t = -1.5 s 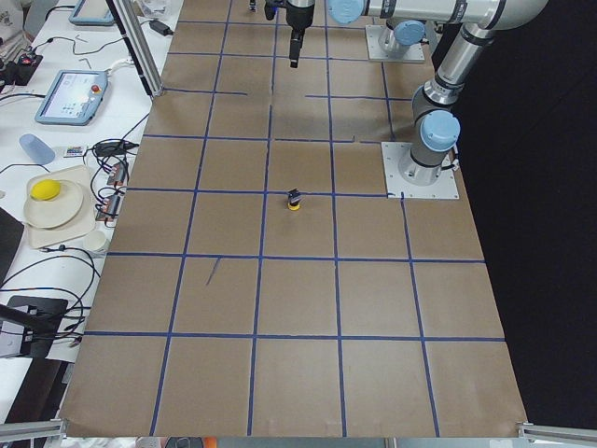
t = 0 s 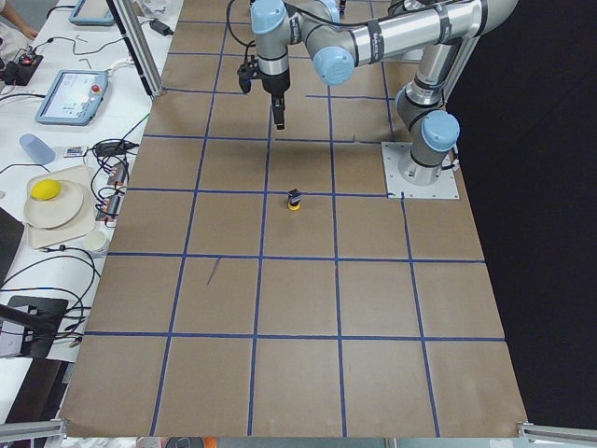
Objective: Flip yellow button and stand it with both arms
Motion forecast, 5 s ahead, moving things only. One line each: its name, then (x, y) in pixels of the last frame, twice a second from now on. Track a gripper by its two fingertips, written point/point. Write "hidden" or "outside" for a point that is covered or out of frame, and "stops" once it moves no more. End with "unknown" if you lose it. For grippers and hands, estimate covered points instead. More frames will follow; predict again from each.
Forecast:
robot's left gripper: (281, 134)/(280, 114) (281, 172)/(278, 152) (292, 197)/(287, 177) (299, 203)/(293, 184) (297, 201)/(293, 186) (294, 196)/(292, 188) (295, 174)/(292, 166) (305, 125)/(300, 118) (313, 77)/(307, 71) (313, 28)/(307, 22) outside

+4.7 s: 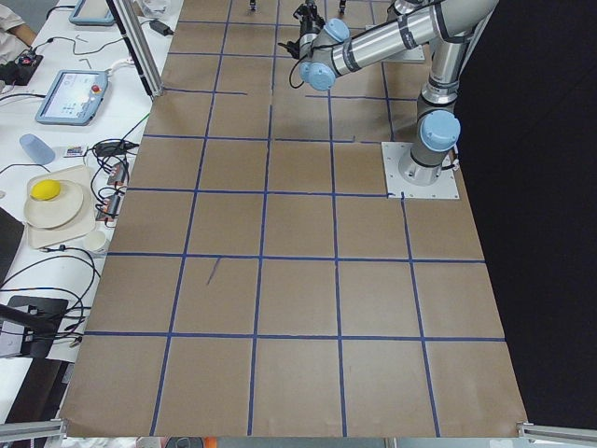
robot's left gripper: (313, 9)/(306, 4) outside outside outside stops

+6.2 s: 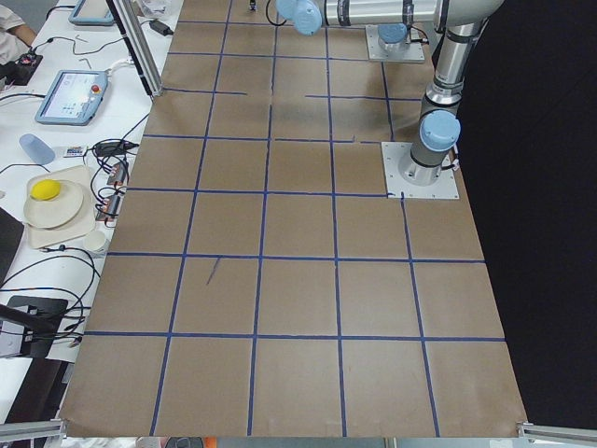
robot's left gripper: outside (324, 15)/outside (305, 50)/(302, 30) (290, 53)/(290, 34) (289, 64)/(291, 44) (291, 70)/(292, 52) stops

